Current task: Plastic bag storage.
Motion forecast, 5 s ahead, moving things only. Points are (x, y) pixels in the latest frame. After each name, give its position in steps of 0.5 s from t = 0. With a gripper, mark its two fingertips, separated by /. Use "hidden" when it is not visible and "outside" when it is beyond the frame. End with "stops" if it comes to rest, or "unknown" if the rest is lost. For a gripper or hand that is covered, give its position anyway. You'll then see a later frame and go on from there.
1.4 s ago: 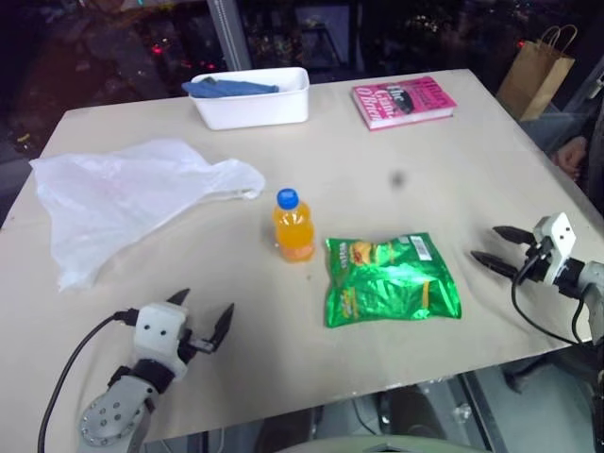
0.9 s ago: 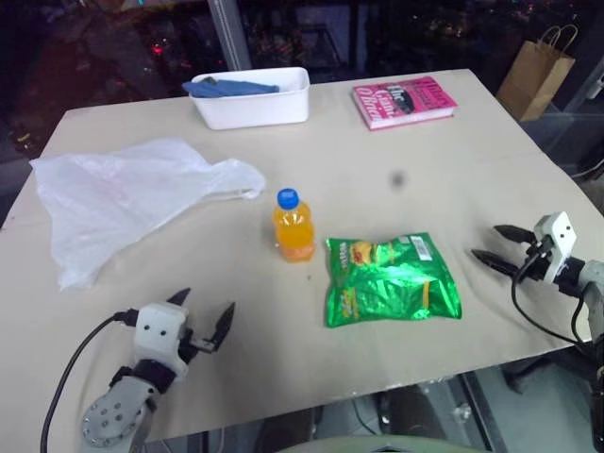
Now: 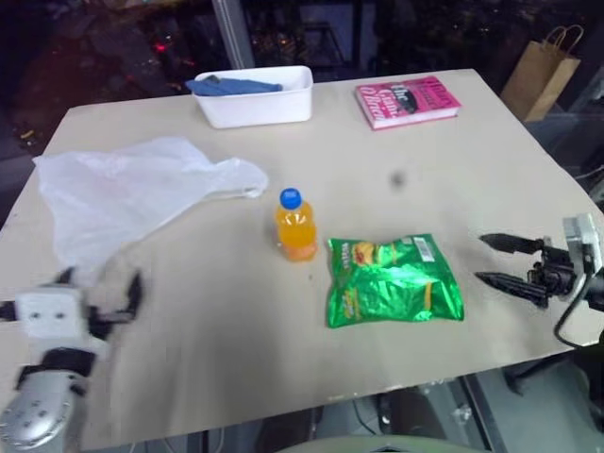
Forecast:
white plastic bag: (127, 196) (130, 194) (132, 192) (139, 191) (157, 198) (176, 206) (182, 209) (180, 211) (179, 212) (210, 186) (291, 162)
orange drink bottle: (295, 226) (297, 226) (299, 226) (300, 226) (297, 226) (295, 226) (293, 227) (290, 228) (288, 228) (355, 193) (443, 175)
green chip bag: (392, 282) (393, 282) (395, 282) (393, 283) (384, 289) (374, 294) (369, 297) (368, 298) (366, 298) (380, 300) (373, 303)
left gripper: (74, 267)/(139, 270) (79, 265)/(126, 267) (84, 263)/(113, 265) (118, 256)/(131, 258) (157, 255)/(167, 256) (196, 253)/(203, 253) (212, 256)/(218, 255) (215, 260)/(221, 260) (217, 263)/(223, 263) (265, 202)/(270, 202) (382, 162)/(388, 164)
right gripper: (475, 274)/(478, 238) (471, 277)/(473, 237) (467, 281)/(467, 236) (460, 278)/(461, 233) (437, 259)/(445, 225) (415, 241)/(428, 217) (369, 222)/(386, 190) (312, 233)/(328, 192) (265, 237)/(280, 194) (334, 192)/(350, 164) (421, 166)/(439, 151)

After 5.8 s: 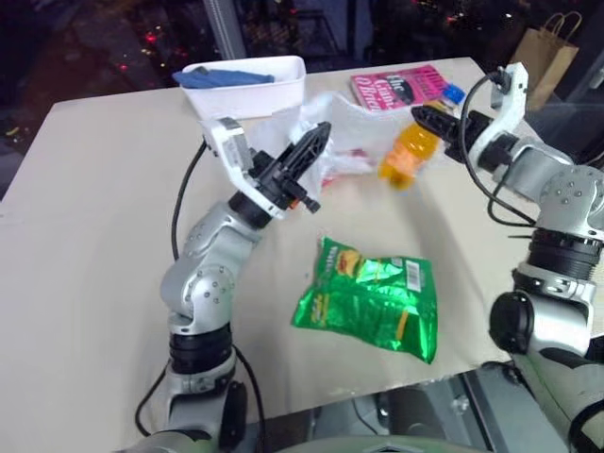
white plastic bag: (326, 142) (308, 144) (296, 147) (281, 164) (278, 175) (275, 185) (272, 188) (276, 192) (282, 193) stops
orange drink bottle: (417, 141) (380, 122) (341, 139) (324, 165) (315, 171) (306, 178) (297, 179) (296, 185) (300, 188) stops
green chip bag: (371, 299) (368, 298) (364, 297) (364, 297) (363, 297) (362, 296) (363, 294) (365, 292) (366, 292) (372, 269) (381, 230)
left gripper: (325, 123)/(330, 125) (311, 136)/(317, 138) (310, 135)/(316, 136) (284, 115)/(289, 117) (272, 118)/(277, 119) (260, 121)/(264, 122) (233, 119)/(238, 121) (226, 137)/(231, 139) (235, 154)/(239, 156) (237, 159)/(242, 161) (238, 163)/(243, 165)
right gripper: (412, 110)/(423, 108) (387, 82)/(398, 84) (342, 108)/(354, 109) (315, 141)/(327, 140) (304, 148)/(316, 148) (294, 156)/(305, 156) (312, 149)/(327, 147) (373, 215)/(389, 204) (390, 284)/(405, 276) (393, 274)/(406, 274) (405, 235)/(413, 238)

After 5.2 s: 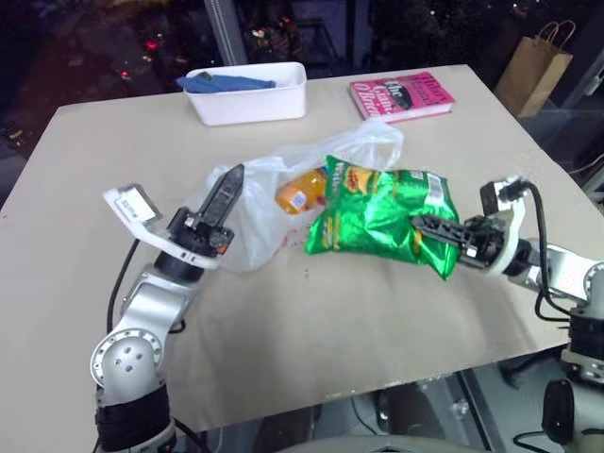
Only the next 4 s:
white plastic bag: (279, 194) (273, 187) (265, 177) (265, 176) (268, 180) (268, 180) (276, 172) (311, 94) (304, 127)
orange drink bottle: (304, 191) (298, 188) (291, 185) (290, 184) (290, 184) (288, 184) (292, 182) hidden hidden
green chip bag: (385, 215) (335, 204) (283, 195) (261, 193) (272, 195) (273, 195) (275, 193) (275, 125) (267, 150)
left gripper: (239, 164)/(243, 166) (253, 178)/(258, 180) (269, 192)/(274, 194) (273, 196)/(277, 198) (268, 194)/(273, 197) (266, 191)/(271, 194) (270, 180)/(275, 183) (151, 0)/(158, 0) (141, 42)/(149, 44)
right gripper: (410, 220)/(416, 224) (350, 208)/(357, 209) (289, 199)/(295, 197) (280, 172)/(293, 166) (334, 103)/(361, 96) (343, 119)/(365, 107) (365, 93)/(371, 92) (467, 0)/(474, 0) (470, 38)/(489, 30)

